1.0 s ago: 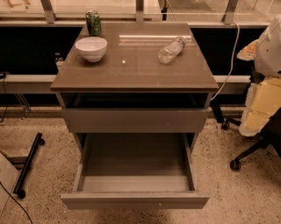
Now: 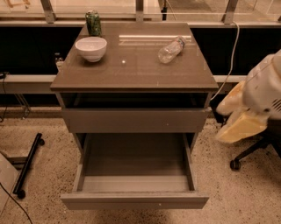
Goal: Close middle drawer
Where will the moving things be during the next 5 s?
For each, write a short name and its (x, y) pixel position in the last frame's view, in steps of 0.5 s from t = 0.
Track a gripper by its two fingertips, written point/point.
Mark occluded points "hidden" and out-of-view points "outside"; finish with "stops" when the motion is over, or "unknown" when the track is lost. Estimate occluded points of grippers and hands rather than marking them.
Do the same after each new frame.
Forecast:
gray drawer: (135, 170) (135, 170) (135, 170) (135, 170) (135, 170) (135, 170) (135, 170) (135, 170) (135, 170) (135, 170) (135, 163)
robot gripper with yellow fingers: (218, 110)/(217, 138) (201, 147)/(202, 152) (195, 157)/(197, 161) (183, 166)/(184, 170) (175, 173)/(175, 177) (169, 179)/(169, 183) (168, 183)/(168, 188) (167, 188)/(167, 192) (166, 193)/(167, 196) (166, 199)/(167, 202) (165, 200)/(166, 203)

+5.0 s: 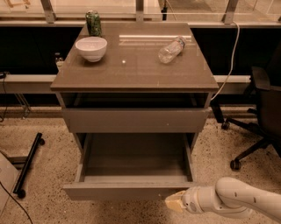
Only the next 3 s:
gray drawer: (135, 163) (135, 161) (136, 156) (136, 150) (136, 143) (136, 141) (136, 137)
robot gripper with yellow fingers: (165, 200)/(166, 203) (164, 197)/(165, 200) (159, 187)/(159, 191) (156, 180)/(157, 183) (153, 172)/(154, 175) (153, 162)/(150, 168) (155, 154)/(145, 168)

